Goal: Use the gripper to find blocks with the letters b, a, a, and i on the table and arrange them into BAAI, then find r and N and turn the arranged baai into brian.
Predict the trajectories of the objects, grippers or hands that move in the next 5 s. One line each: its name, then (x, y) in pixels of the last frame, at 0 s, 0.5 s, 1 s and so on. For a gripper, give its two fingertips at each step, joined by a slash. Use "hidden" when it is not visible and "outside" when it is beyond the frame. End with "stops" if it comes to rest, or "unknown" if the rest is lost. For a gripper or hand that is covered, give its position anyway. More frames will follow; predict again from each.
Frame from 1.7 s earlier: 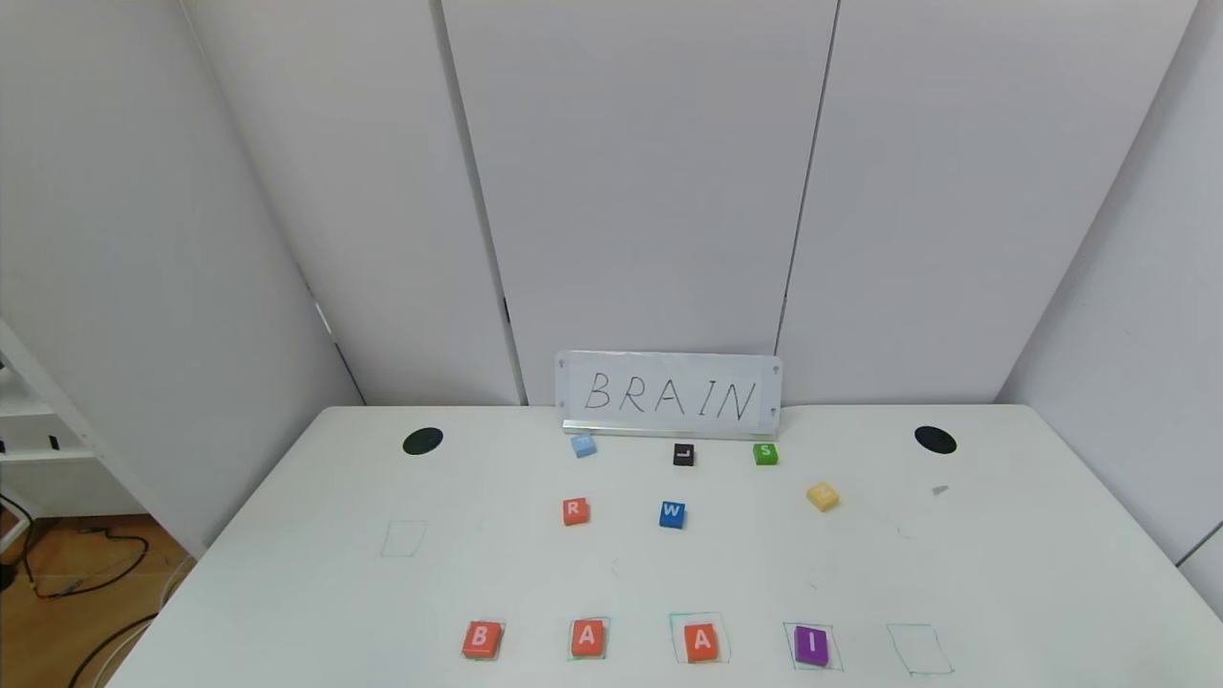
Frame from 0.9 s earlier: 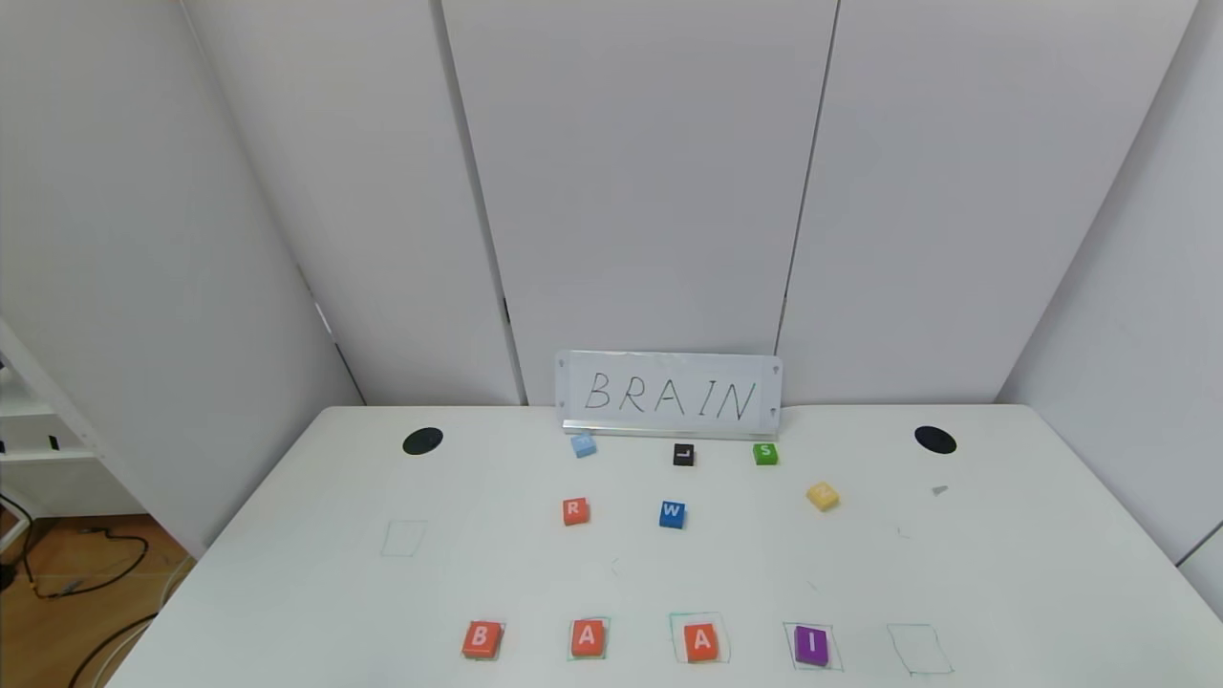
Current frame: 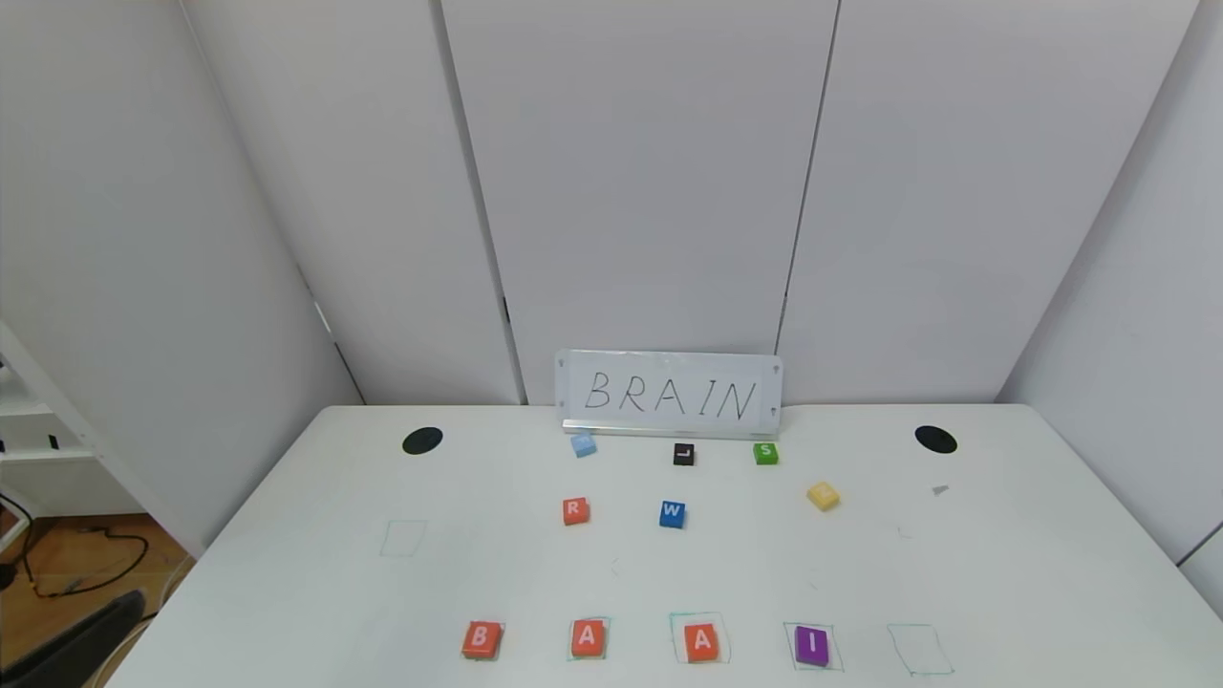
robot's left gripper: outside/(130, 601) (165, 497)/(296, 500) (200, 563)/(336, 551) (298, 578)/(433, 547) (389, 576)/(515, 558) (438, 599)/(556, 579) (485, 609)/(594, 593) (518, 630)/(620, 621) (520, 644)/(618, 638) (534, 645)/(627, 638) (553, 646)/(607, 642)
robot's right gripper: outside (1093, 462)/(1207, 447) (1071, 480)/(1182, 462) (1085, 472)/(1198, 453) (1102, 468)/(1217, 448) (1116, 463)/outside (1128, 473)/outside stops

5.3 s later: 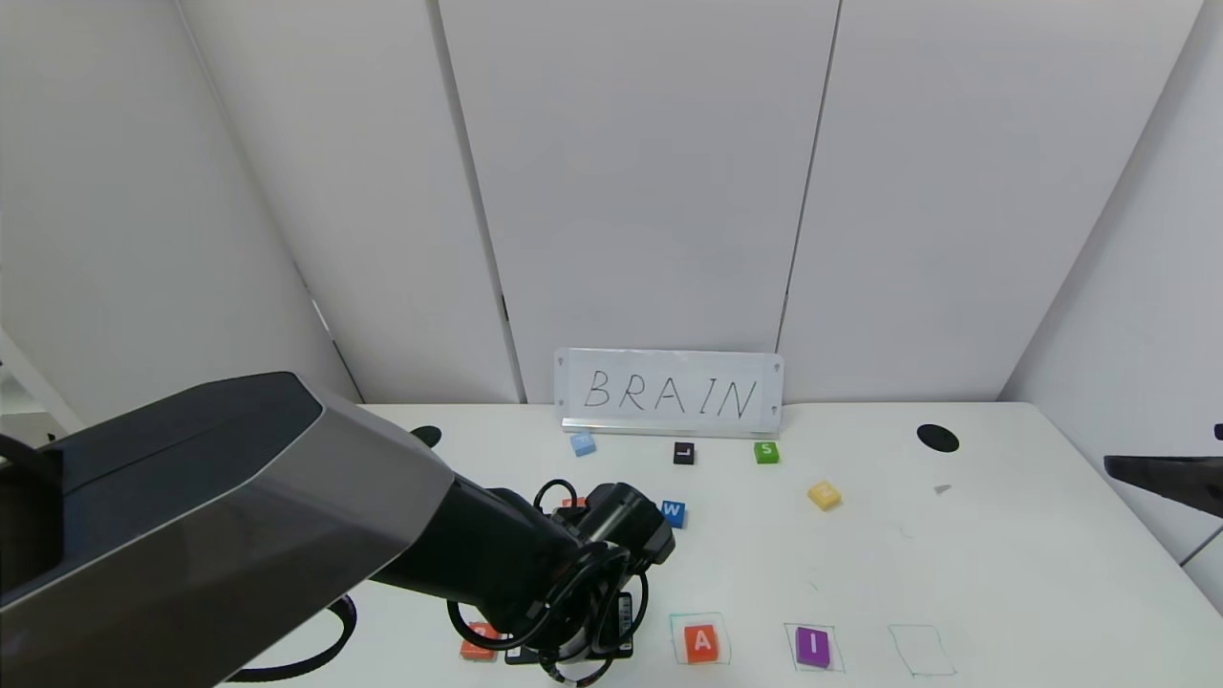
red letter A block: hidden hidden hidden hidden (444, 556) (387, 537) (381, 532) (391, 531) (398, 539) stops
robot's left gripper: (568, 645)/(593, 643) (567, 644)/(592, 643) (552, 619)/(577, 618) (497, 583)/(523, 584) (421, 556)/(446, 555) (365, 542)/(390, 540) (363, 537)/(386, 535) (374, 537)/(396, 535) (378, 547)/(400, 545) stops

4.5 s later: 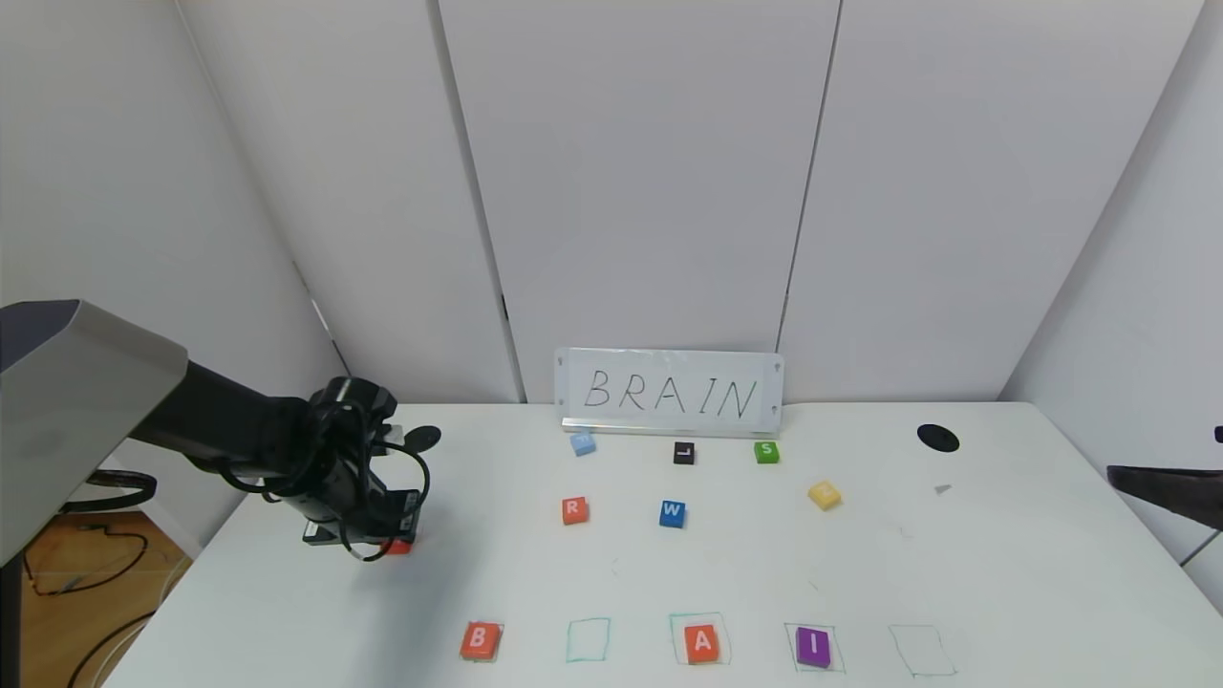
robot's left gripper: (380, 547)/(402, 545) (377, 545)/(405, 542) (358, 540)/(420, 535) (382, 504)/(459, 492) (424, 488)/(508, 466) (466, 490)/(554, 471) (512, 505)/(594, 489) (530, 512)/(607, 499) (533, 512)/(608, 500) (535, 520)/(609, 506) (549, 518)/(594, 510)
robot's right gripper: (1140, 488)/outside (1138, 490)/outside (1136, 494)/outside (1137, 495)/outside (1136, 497)/outside (1136, 501)/outside (1143, 499)/outside (1141, 503)/outside (1133, 511)/outside stops

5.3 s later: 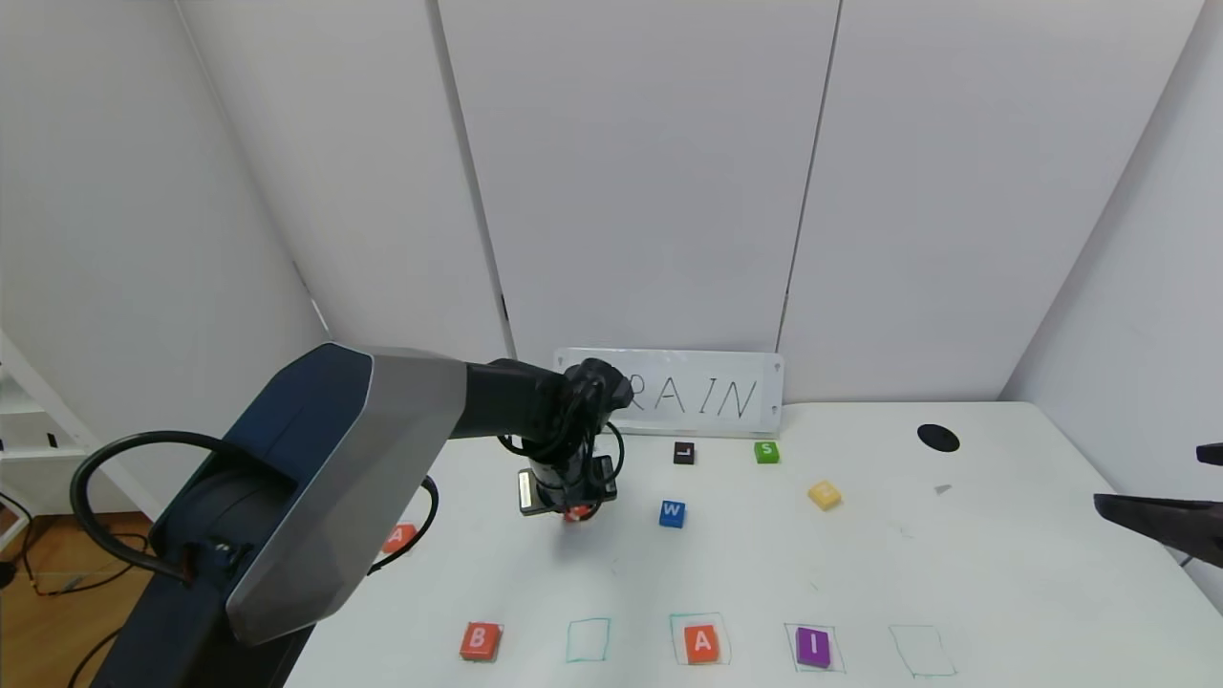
red letter R block: (577, 508) (577, 508) (558, 510) (555, 525) (563, 552) (573, 580) (576, 603) (580, 618) hidden hidden hidden
robot's left gripper: (566, 509)/(585, 505) (566, 510)/(584, 506) (550, 511)/(571, 508) (536, 532)/(559, 529) (557, 552)/(580, 550) (566, 578)/(589, 577) (560, 612)/(584, 609) (568, 618)/(592, 615) (567, 632)/(590, 629) (568, 637)/(592, 634) (567, 642)/(591, 639)
robot's right gripper: (1128, 518)/outside (1120, 525)/outside (1118, 530)/(1220, 477) (1112, 541)/(1216, 482) (1112, 542)/(1215, 483) (1105, 549)/(1208, 489) (1100, 553)/(1202, 492) (1095, 557)/(1196, 496) (1092, 561)/(1192, 498) stops

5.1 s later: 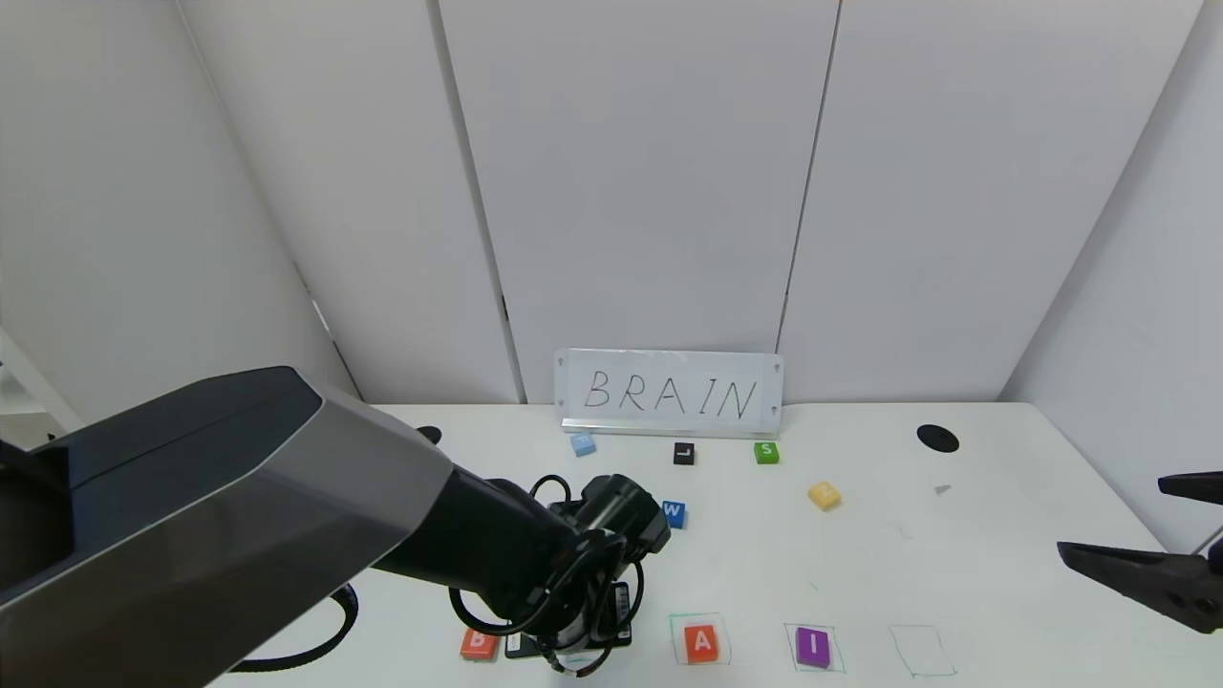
robot's left gripper: (569, 644)/(592, 641) (571, 650)/(595, 647) (569, 649)/(592, 647) (554, 653)/(606, 648) (546, 627)/(626, 618) (523, 564)/(620, 572) (456, 527)/(564, 549) (443, 517)/(554, 538) (379, 488)/(484, 517) (353, 475)/(461, 505) (353, 481)/(460, 513)
robot's right gripper: (1088, 568)/(1190, 503) (1088, 570)/(1188, 504) (1087, 573)/(1188, 506) (1087, 574)/(1187, 506) (1083, 577)/(1182, 509) (1069, 568)/(1169, 506) (1034, 569)/(1136, 519) (1017, 572)/(1118, 523) (954, 526)/(1055, 495) (902, 518)/(993, 490) (868, 496)/(944, 466)

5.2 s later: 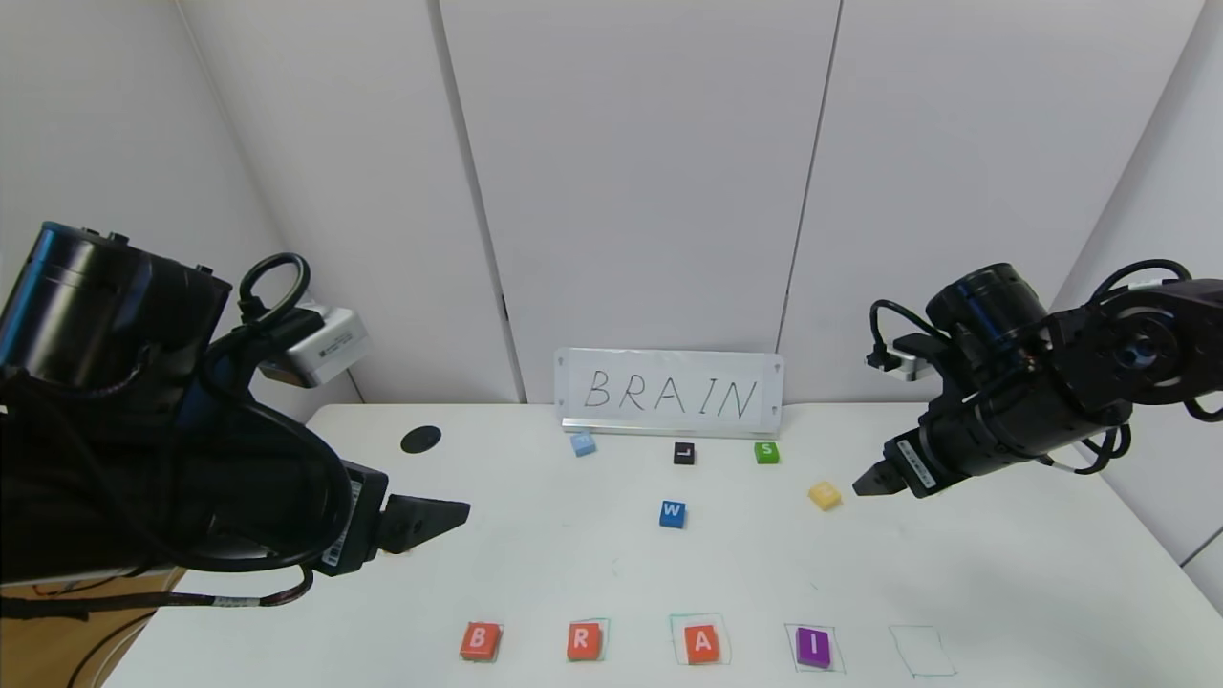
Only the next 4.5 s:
robot's left gripper: (353, 481)/(460, 513) (345, 476)/(452, 510) (353, 481)/(458, 515) (356, 486)/(459, 521) (362, 491)/(463, 526) (367, 499)/(466, 537) stops
robot's right gripper: (863, 496)/(938, 465) (847, 491)/(917, 461) (823, 493)/(886, 466) (813, 491)/(874, 465) (805, 500)/(863, 473) (799, 508)/(856, 481) (795, 513)/(852, 487) (795, 516)/(851, 491) (806, 514)/(842, 497) (817, 509)/(833, 501)

